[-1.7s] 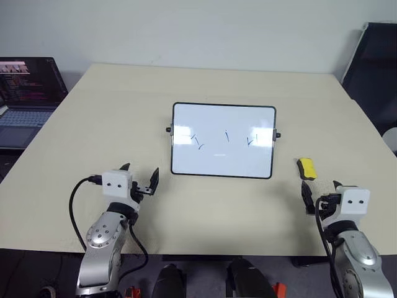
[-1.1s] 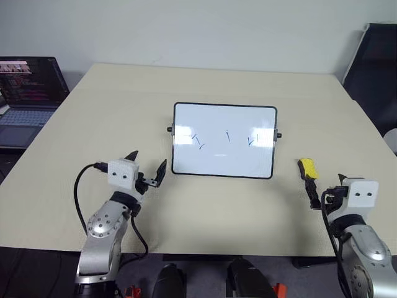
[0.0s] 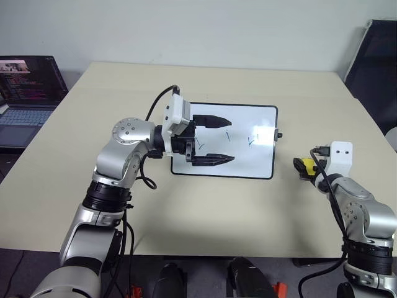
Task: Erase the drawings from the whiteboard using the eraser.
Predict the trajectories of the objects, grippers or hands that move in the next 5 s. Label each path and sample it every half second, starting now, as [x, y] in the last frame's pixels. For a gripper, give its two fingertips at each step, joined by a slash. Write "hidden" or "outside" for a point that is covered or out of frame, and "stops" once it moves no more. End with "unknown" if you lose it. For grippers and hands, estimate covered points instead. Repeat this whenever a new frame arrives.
yellow and black eraser: [307, 169] [307, 168] [306, 167] [291, 162] [268, 145] [255, 135] [257, 141] [257, 144] [249, 146] [246, 146] [251, 145]
left gripper: [232, 124]/[234, 158] [222, 132]/[225, 164] [211, 141]/[216, 171] [203, 144]/[213, 171] [202, 137]/[215, 163] [202, 137]/[214, 164] [201, 140]/[212, 167] [200, 144]/[210, 170] [197, 148]/[208, 175] [195, 149]/[206, 175] [192, 142]/[205, 167]
right gripper: [294, 158]/[323, 157] [295, 159]/[318, 158] [297, 161]/[314, 159] [280, 156]/[297, 156] [257, 141]/[274, 140] [246, 132]/[261, 129] [249, 140]/[264, 136] [249, 144]/[263, 139] [242, 148]/[255, 141] [240, 148]/[252, 140] [244, 146]/[257, 139]

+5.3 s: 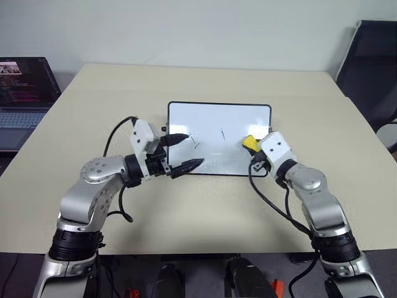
yellow and black eraser: [252, 146] [253, 152] [249, 159] [245, 153] [240, 145] [238, 150] [241, 129] [247, 146] [238, 155] [235, 161] [233, 166]
left gripper: [189, 135]/[204, 159] [168, 137]/[187, 157] [149, 147]/[171, 163] [157, 146]/[177, 165] [166, 144]/[184, 164] [174, 143]/[191, 165] [175, 143]/[192, 165] [170, 141]/[187, 161] [142, 150]/[163, 165] [141, 148]/[163, 163] [150, 145]/[171, 163]
right gripper: [243, 145]/[258, 140] [241, 150]/[257, 146] [235, 156]/[252, 151] [232, 151]/[248, 146] [229, 145]/[243, 138] [229, 152]/[241, 143] [234, 130]/[246, 122] [239, 147]/[252, 140] [223, 155]/[239, 148] [221, 161]/[236, 154] [220, 166]/[234, 158]

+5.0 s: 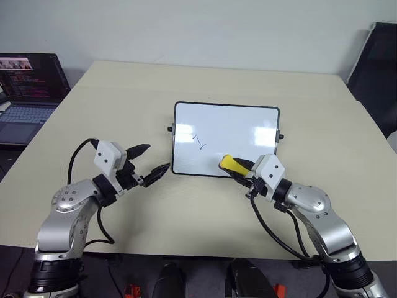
yellow and black eraser: [233, 166] [211, 143] [201, 145] [195, 146] [201, 142] [210, 145] [215, 133] [274, 138] [301, 166] [307, 172] [306, 173]
left gripper: [150, 145]/[171, 163] [157, 142]/[177, 160] [155, 145]/[175, 162] [158, 145]/[178, 163] [156, 149]/[175, 167] [157, 150]/[175, 167] [160, 148]/[178, 167] [198, 143]/[208, 170] [251, 155]/[252, 187] [263, 160]/[263, 193] [216, 157]/[227, 179]
right gripper: [220, 166]/[234, 158] [203, 147]/[214, 136] [196, 150]/[204, 139] [191, 152]/[198, 140] [196, 147]/[204, 136] [205, 149]/[213, 138] [210, 138]/[219, 127] [262, 136]/[279, 132] [292, 161]/[308, 160] [298, 165]/[315, 164] [299, 170]/[327, 170]

